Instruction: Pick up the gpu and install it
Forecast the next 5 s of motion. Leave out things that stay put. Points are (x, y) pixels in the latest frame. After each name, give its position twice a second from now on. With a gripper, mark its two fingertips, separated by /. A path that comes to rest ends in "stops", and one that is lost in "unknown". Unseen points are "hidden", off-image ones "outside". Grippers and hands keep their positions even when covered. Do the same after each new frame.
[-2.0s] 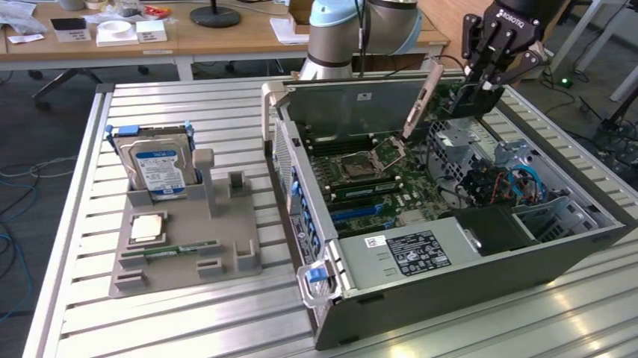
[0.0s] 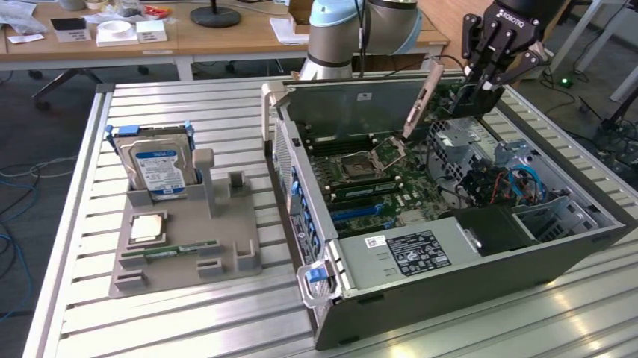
graphics card with metal bracket: (455, 99) (453, 101) (451, 101) (450, 101) (450, 101) (449, 102) (447, 103) (445, 104) stops
gripper: (466, 94)/(474, 100) (465, 95)/(472, 102) (464, 96)/(471, 103) (463, 96)/(470, 103) (463, 96)/(470, 103) (463, 97)/(469, 103) (460, 99)/(467, 105) (458, 100)/(464, 107) stops

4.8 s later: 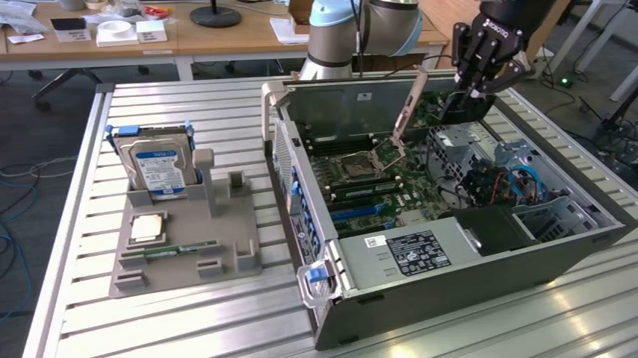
graphics card with metal bracket: (443, 105) (439, 107) (438, 107) (435, 108) (430, 109) stops
gripper: (456, 101)/(463, 107) (453, 102)/(460, 108) (451, 102)/(458, 109) (449, 103)/(456, 109) (444, 103)/(451, 110) stops

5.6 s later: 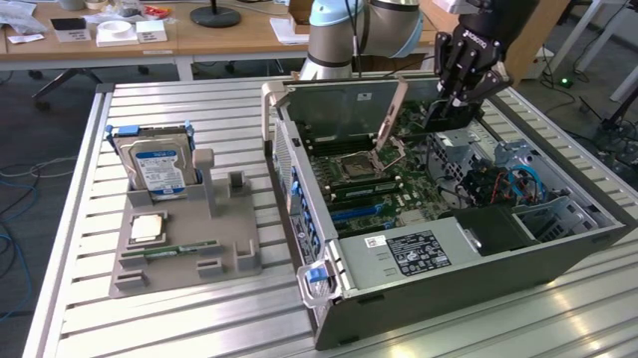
graphics card with metal bracket: (425, 115) (421, 119) (418, 121) (414, 124) (409, 128) (407, 130) stops
gripper: (440, 109)/(446, 115) (437, 112)/(443, 119) (434, 115)/(441, 122) (431, 117)/(437, 124) (425, 121)/(430, 128) (421, 124)/(427, 131) stops

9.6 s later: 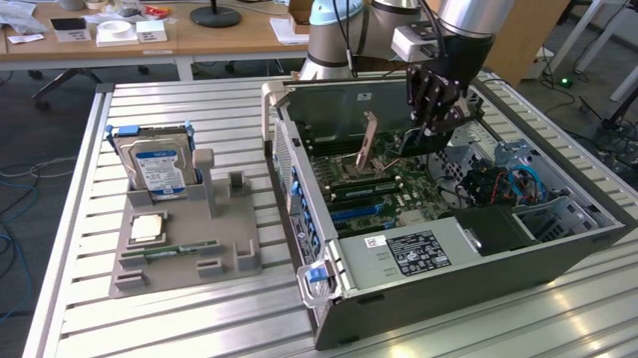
graphics card with metal bracket: (400, 141) (399, 142) (399, 143) (398, 144) (398, 144) (398, 145) (398, 146) (396, 149) (393, 152) (391, 154) (389, 157)
gripper: (415, 136)/(420, 143) (414, 137)/(419, 144) (414, 138)/(419, 145) (413, 139)/(419, 146) (413, 139)/(419, 146) (413, 140)/(418, 146) (413, 140)/(418, 147) (411, 143)/(416, 150) (409, 146)/(414, 153) (407, 148)/(412, 155) (404, 151)/(409, 157)

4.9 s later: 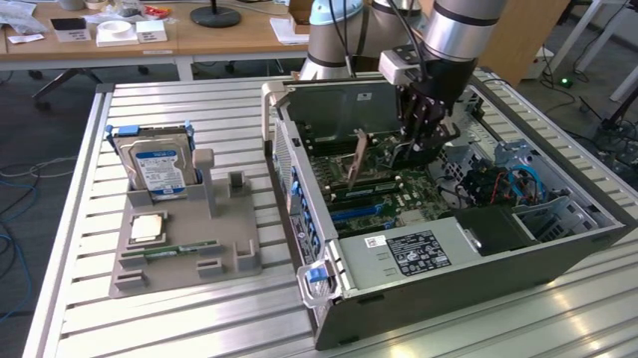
graphics card with metal bracket: (390, 156) (386, 159) (384, 160) (382, 160) (381, 161) (380, 162) (379, 163) (378, 165) (375, 168) stops
gripper: (405, 150)/(410, 157) (401, 153)/(406, 160) (399, 155)/(404, 162) (398, 157)/(402, 164) (397, 158)/(401, 165) (397, 158)/(401, 165) (397, 160)/(401, 167) (395, 162)/(399, 169) (392, 165)/(396, 172) stops

